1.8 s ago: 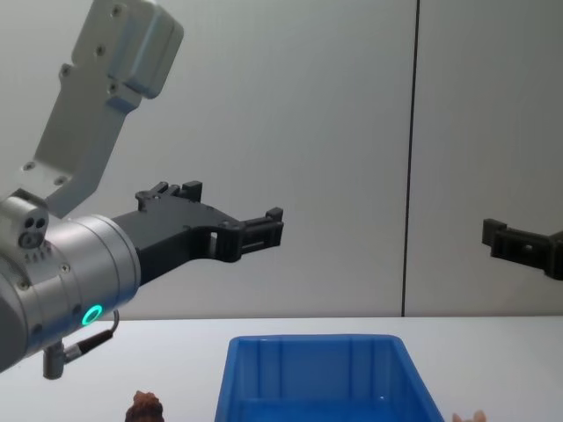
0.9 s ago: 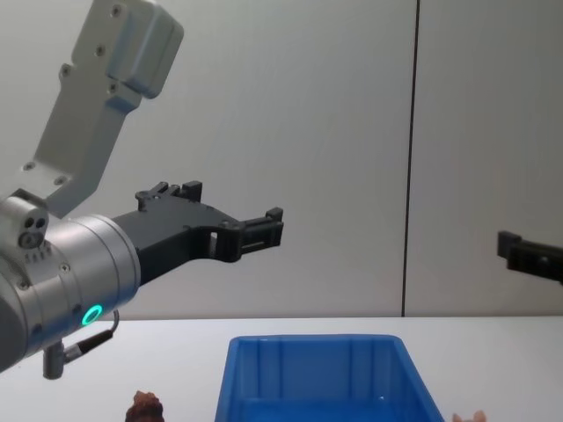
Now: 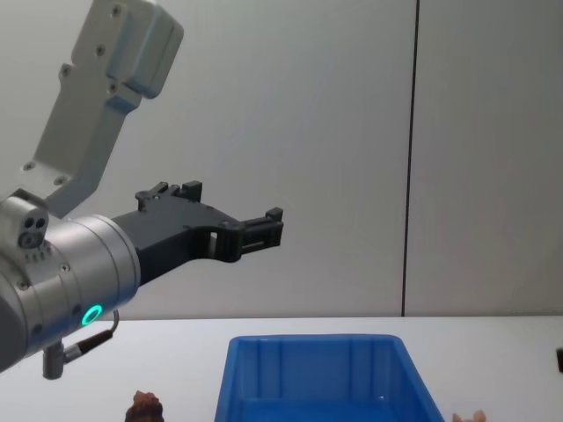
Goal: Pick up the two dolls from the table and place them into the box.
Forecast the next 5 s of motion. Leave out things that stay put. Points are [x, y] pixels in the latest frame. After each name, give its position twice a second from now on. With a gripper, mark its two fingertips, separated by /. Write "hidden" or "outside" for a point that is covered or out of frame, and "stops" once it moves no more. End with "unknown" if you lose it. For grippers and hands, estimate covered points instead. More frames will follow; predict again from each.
blue rounded toy: hidden hidden hidden hidden hidden [532, 351] [449, 304] [388, 332] [272, 415] stops
right gripper: [561, 360]/[561, 335] [556, 414]/[561, 387] outside outside outside [530, 341]/[553, 332] [451, 294]/[477, 287] [384, 322]/[411, 309] [362, 337]/[401, 310] [419, 359]/[467, 327] outside

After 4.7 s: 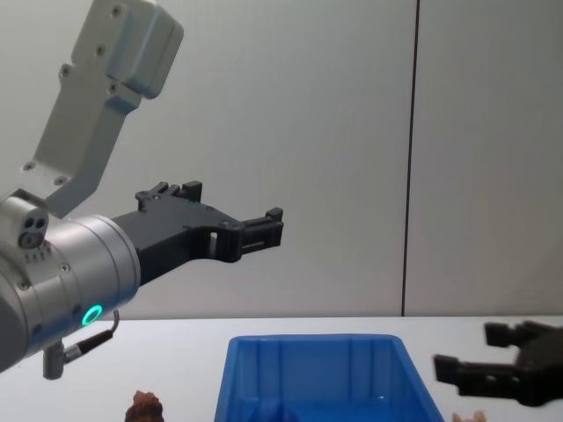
pink toy pig: [471, 418] [471, 418] [471, 418] [471, 418] [469, 417] [467, 416] [478, 385] [461, 309] [403, 351] [341, 413] [325, 419]
right gripper: [442, 368]/[494, 334] outside outside outside outside outside [491, 392]/[530, 375] [466, 336]/[506, 319] [417, 305]/[454, 285] [385, 322]/[431, 292] [406, 325]/[459, 292]

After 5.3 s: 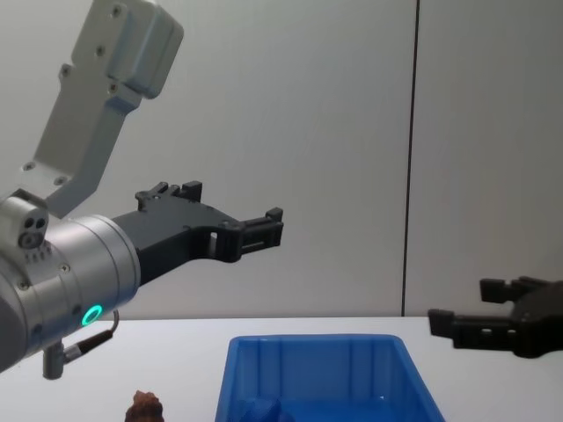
brown toy animal: [144, 411] [144, 411] [144, 411] hidden [144, 411] [144, 411] [143, 409] [141, 404] [139, 400] [174, 337] [218, 260]
left gripper: [194, 190]/[275, 217] [177, 205]/[260, 232] [129, 274]/[220, 293] [94, 343]/[190, 356] [76, 401]/[175, 406] [82, 420]/[178, 420] [91, 420]/[174, 420] [96, 420]/[158, 420] [100, 420]/[143, 420] [139, 360]/[178, 365] [186, 283]/[226, 293]
right gripper: [437, 322]/[489, 290] [463, 321]/[514, 290] [469, 321]/[520, 290] stops

